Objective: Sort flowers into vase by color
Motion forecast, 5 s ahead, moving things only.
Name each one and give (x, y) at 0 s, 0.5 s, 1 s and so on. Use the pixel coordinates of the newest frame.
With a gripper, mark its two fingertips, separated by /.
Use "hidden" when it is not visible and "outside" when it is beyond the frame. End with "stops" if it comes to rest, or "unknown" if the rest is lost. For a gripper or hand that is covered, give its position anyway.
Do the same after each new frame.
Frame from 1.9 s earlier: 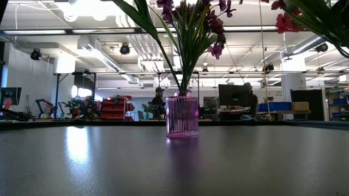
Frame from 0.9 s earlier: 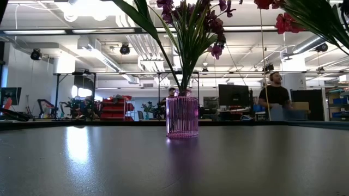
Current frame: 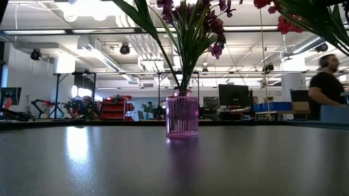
red artificial flower bunch: (310, 18) (310, 19) (312, 19) (317, 21) (325, 22) (330, 19) (325, 22) (319, 25) (314, 29) (317, 30) (319, 29)

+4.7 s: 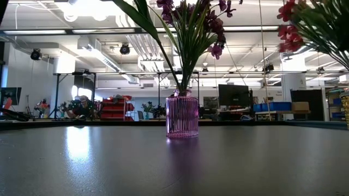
red artificial flower bunch: (320, 30) (319, 28) (313, 28) (306, 27) stops
left gripper: outside outside outside outside outside outside outside outside outside (103, 39)/(102, 47) (92, 66)/(92, 70)

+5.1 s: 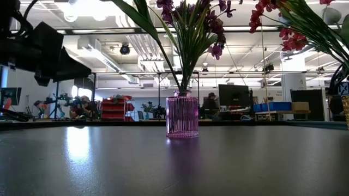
left gripper: (91, 70)/(90, 73) (85, 49)/(87, 56) (78, 24)/(84, 33) (75, 22)/(84, 30) (76, 36)/(85, 44) (77, 39)/(86, 47) (78, 41)/(86, 49) stops

